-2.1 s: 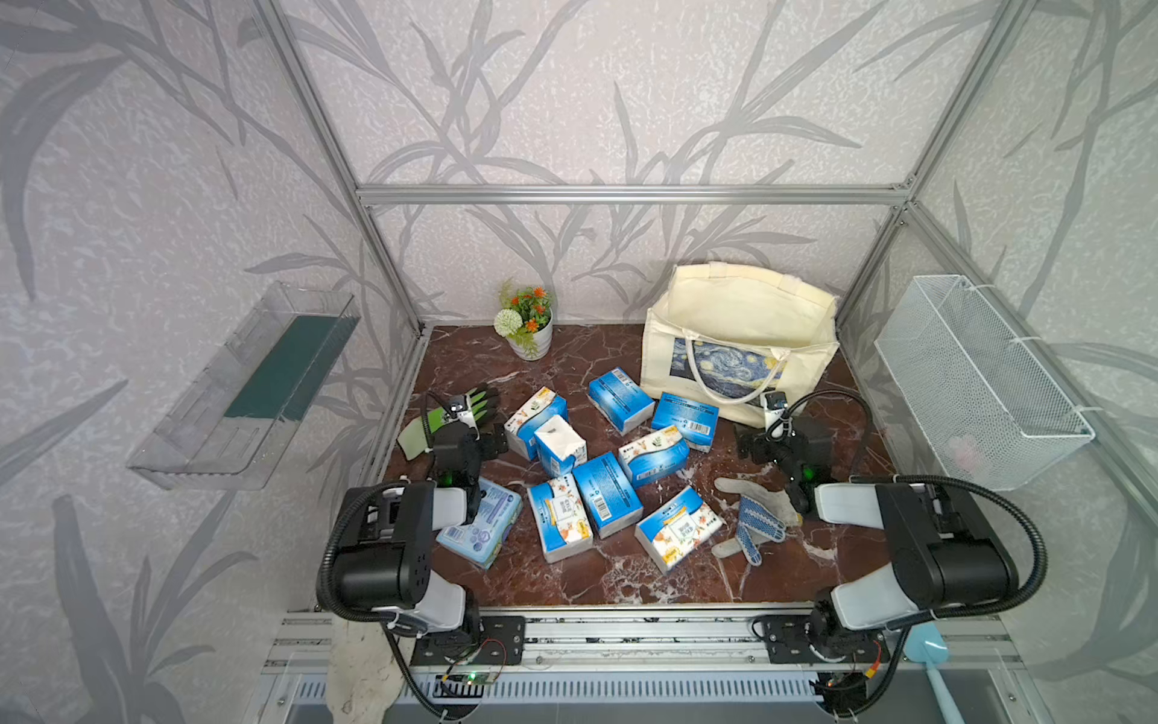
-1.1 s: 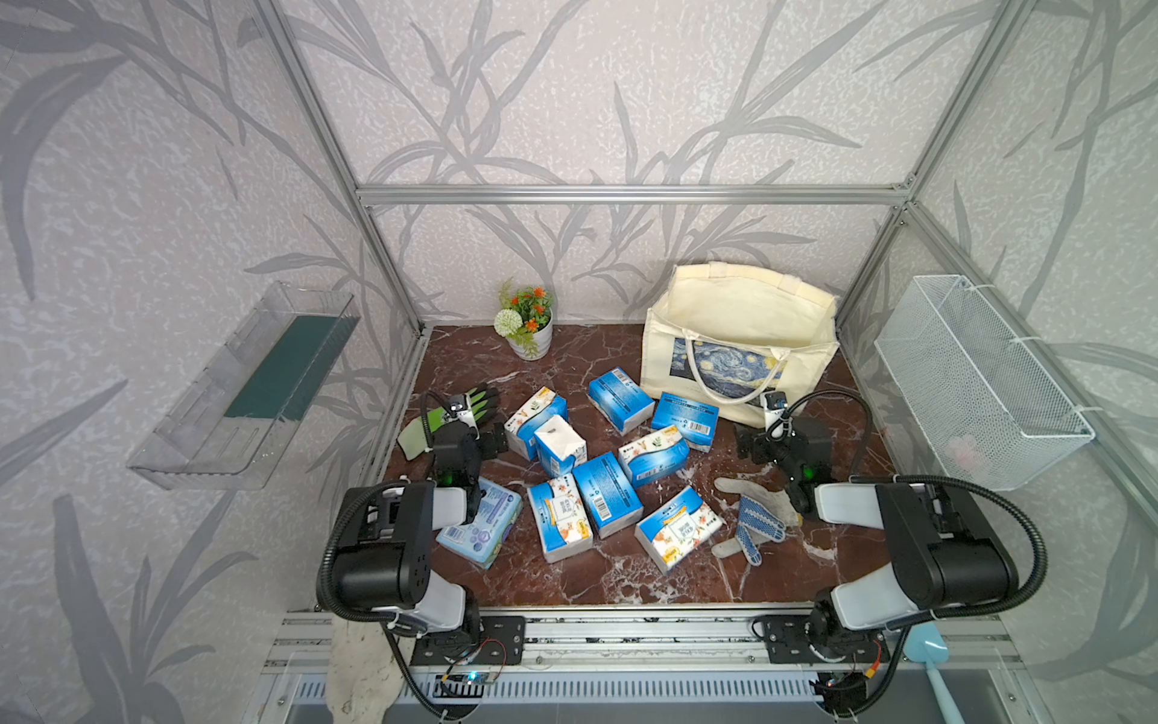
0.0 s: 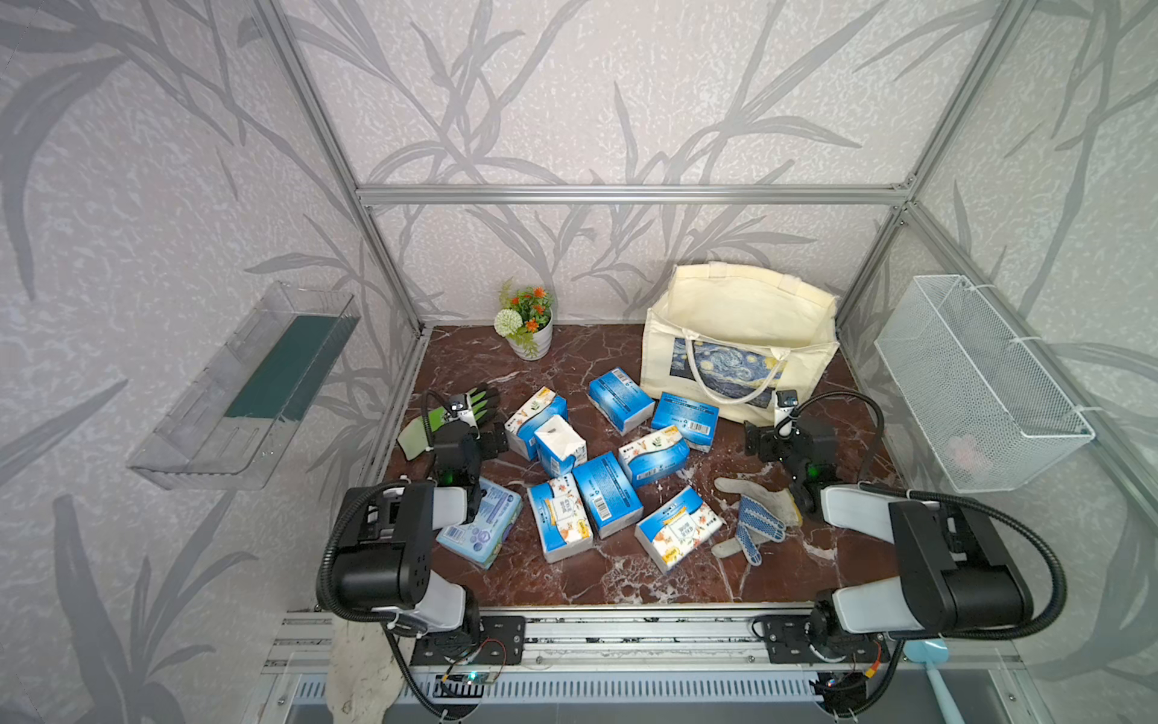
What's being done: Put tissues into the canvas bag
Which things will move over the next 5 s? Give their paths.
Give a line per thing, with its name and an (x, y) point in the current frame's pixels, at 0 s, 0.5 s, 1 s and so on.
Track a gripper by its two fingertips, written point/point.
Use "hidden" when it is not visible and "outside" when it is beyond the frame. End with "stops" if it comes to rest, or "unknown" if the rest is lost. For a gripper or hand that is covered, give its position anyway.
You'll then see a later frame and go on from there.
blue and white tissue pack: (559, 445) (559, 445) (559, 445) (559, 445) (559, 445) (559, 445) (559, 446) (557, 449) (558, 451) (567, 437) (605, 367)
robot's left gripper: (454, 426)/(497, 419) (455, 414)/(499, 409) (458, 426)/(503, 424) (456, 421)/(503, 424) (448, 398)/(498, 401) (439, 399)/(491, 401) stops
robot's right gripper: (746, 423)/(789, 418) (776, 420)/(824, 427) (786, 439)/(833, 459) (740, 470)/(787, 472) (632, 470)/(671, 438) (557, 458)/(591, 425) (538, 453)/(571, 419) (536, 462)/(568, 430) (547, 452)/(565, 435) (545, 443)/(562, 426) (554, 355)/(573, 337)

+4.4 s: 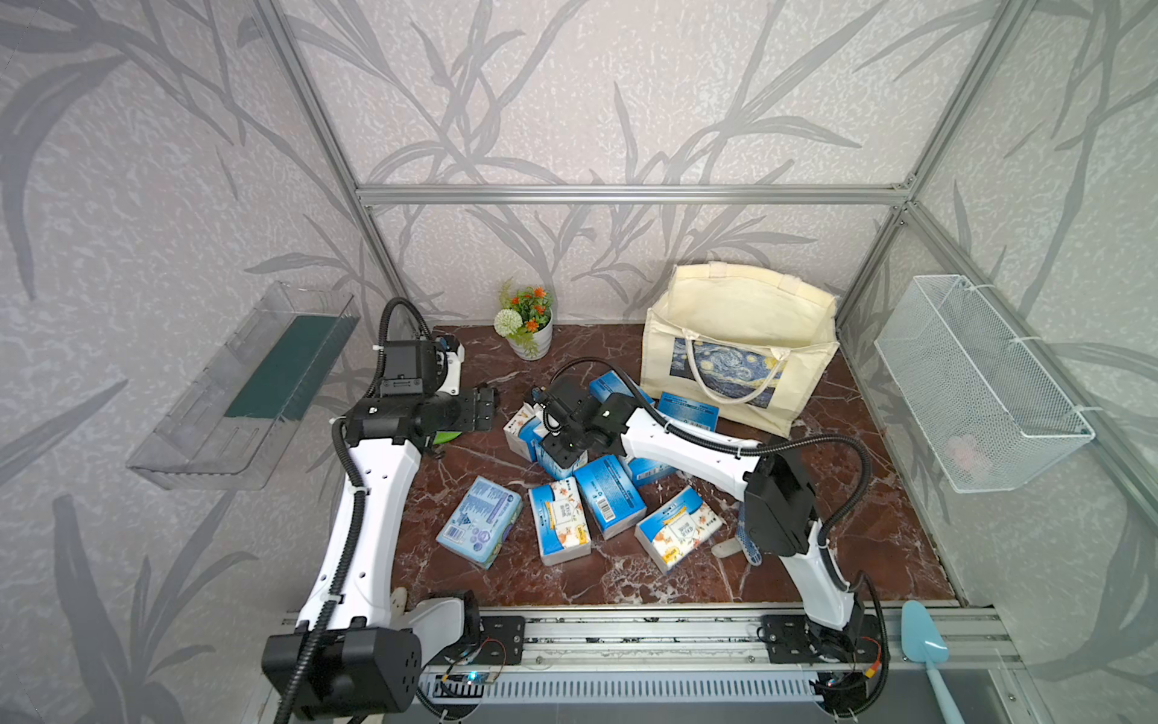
blue and white tissue pack: (559, 451) (598, 381) (636, 312) (675, 257) (706, 265) (712, 290) (707, 306) (706, 320) hidden hidden hidden
robot's left gripper: (441, 404)/(493, 406) (440, 404)/(492, 407) (444, 407)/(495, 412) (460, 412)/(507, 421) (463, 407)/(509, 416) (466, 408)/(512, 417) stops
robot's right gripper: (548, 449)/(564, 432) (545, 382)/(563, 364) (616, 294)/(638, 283) (675, 251)/(699, 245) (727, 247)/(751, 245) (705, 280)/(727, 278) (697, 312)/(721, 309) (694, 311)/(723, 307) (693, 311)/(728, 306) (700, 290)/(738, 286) (727, 287)/(776, 286)

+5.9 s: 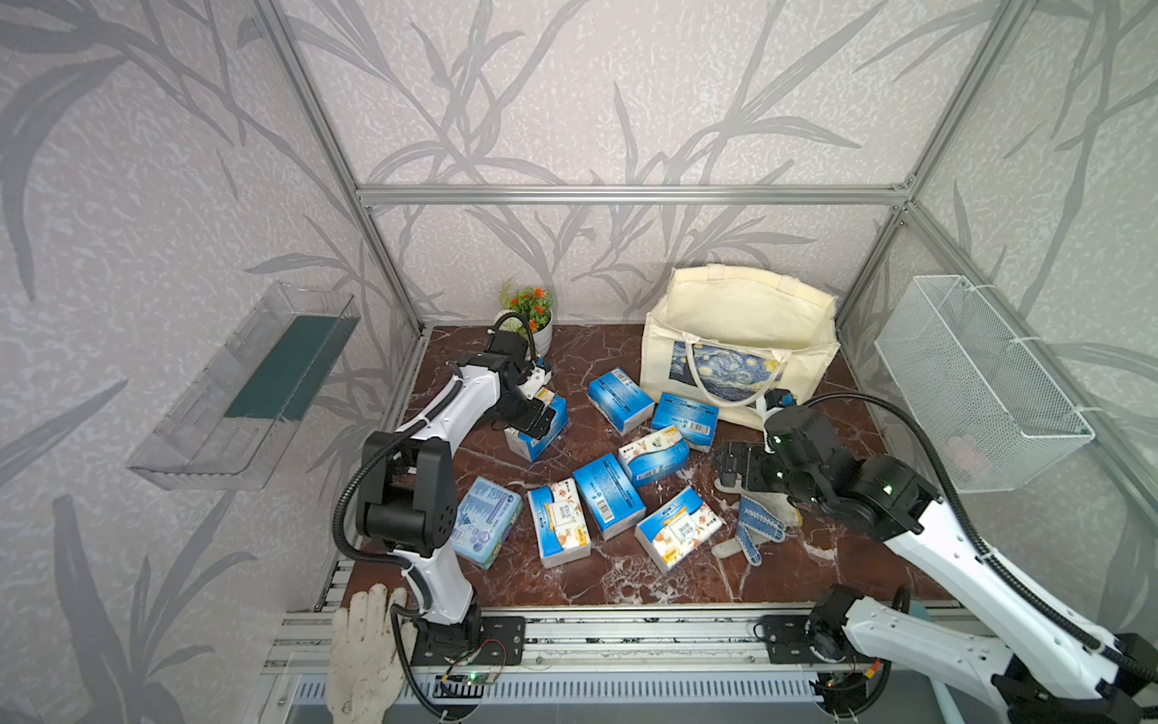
blue and white tissue pack: (536, 424) (536, 424) (536, 420) (549, 358) (602, 305) (670, 282) (719, 291) (734, 304) (731, 307) (734, 327) hidden
robot's left gripper: (511, 413)/(547, 431) (522, 419)/(546, 431) (527, 421)/(544, 429) (532, 360)/(550, 368) (580, 288)/(602, 299) (649, 283)/(670, 295) (707, 292)/(726, 305) (719, 298)/(737, 312) (713, 303)/(735, 322) (709, 298)/(737, 322) (705, 296)/(737, 322)
robot's right gripper: (714, 455)/(764, 459) (715, 441)/(764, 448) (716, 440)/(764, 448) (718, 443)/(767, 449) (721, 454)/(771, 458) (731, 476)/(781, 482) stops

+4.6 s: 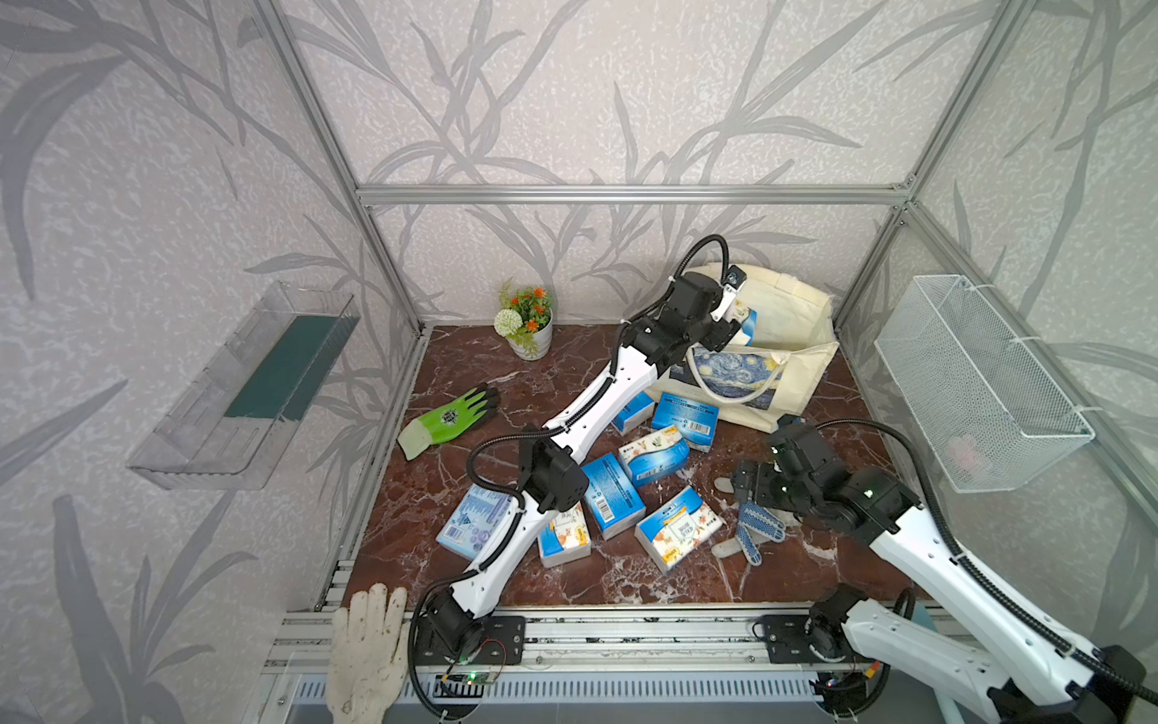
robot's left gripper: (709, 298)/(737, 322) (705, 295)/(737, 323) (687, 249)/(728, 282) (589, 296)/(632, 327) (502, 380)/(547, 403) (490, 398)/(536, 417) (493, 398)/(539, 417) stops
robot's right gripper: (734, 478)/(784, 487) (735, 474)/(785, 483) (728, 467)/(778, 484) (708, 492)/(754, 514) (669, 453)/(713, 481) (645, 433)/(681, 467) (645, 432)/(677, 466) (645, 437)/(676, 470) (655, 453)/(683, 478) (655, 455)/(676, 471) (643, 454)/(665, 465)

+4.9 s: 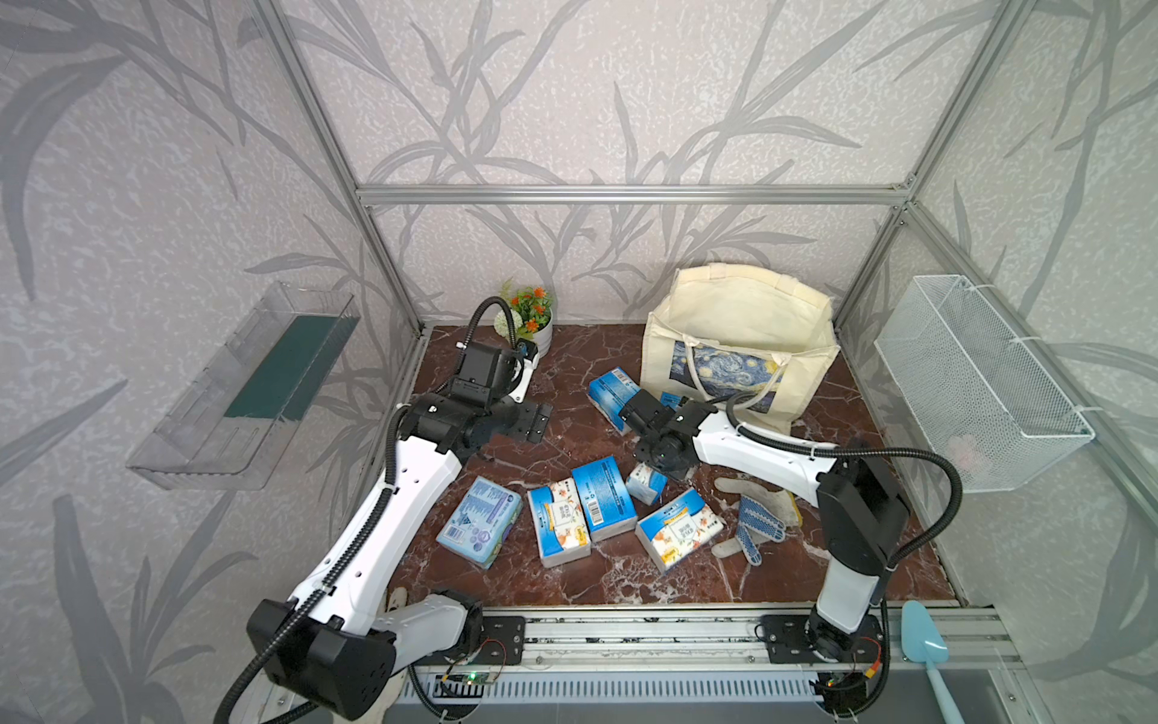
blue and white tissue pack: (653, 469) (651, 462) (635, 443) (606, 382) (663, 290) (730, 279) (758, 292) (758, 306) (744, 324) (729, 338) (729, 338)
robot's left gripper: (499, 397)/(544, 414) (499, 395)/(544, 412) (488, 392)/(533, 409) (478, 386)/(525, 401) (477, 388)/(523, 404) (478, 385)/(524, 401) (480, 386)/(525, 402) (481, 387)/(526, 403) (482, 387)/(527, 403) (483, 388)/(528, 404) (504, 399)/(543, 423)
robot's right gripper: (647, 453)/(668, 465) (641, 447)/(665, 454) (624, 444)/(650, 443) (586, 378)/(610, 374) (642, 268)/(661, 273) (714, 274)/(739, 278) (750, 278)/(777, 281) (742, 305)/(772, 308) (737, 306)/(772, 309) (731, 306)/(767, 310) (732, 296)/(769, 300)

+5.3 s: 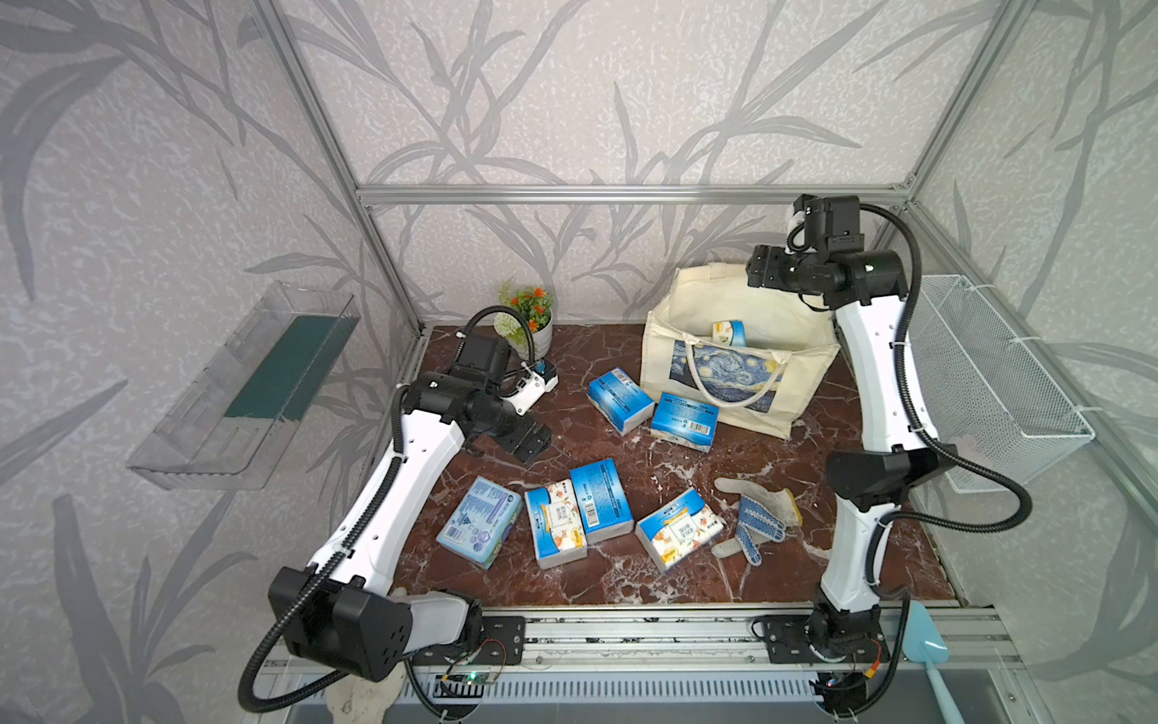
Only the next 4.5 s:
pale blue flat tissue pack: (480, 521) (480, 521) (480, 521) (480, 521) (480, 520) (482, 511) (485, 498) (487, 487) stops
robot's left gripper: (513, 413)/(547, 444) (483, 446)/(522, 477) (463, 492)/(502, 522) (462, 501)/(501, 529) (463, 507)/(500, 535) (470, 500)/(503, 525) (477, 466)/(513, 491) stops
robot's right gripper: (746, 267)/(786, 272) (757, 300)/(800, 305) (755, 369)/(796, 372) (756, 392)/(796, 395) (754, 396)/(793, 399) (754, 398)/(793, 401) (754, 399)/(793, 403) (751, 402)/(789, 406) (760, 394)/(801, 395) (754, 400)/(794, 404)

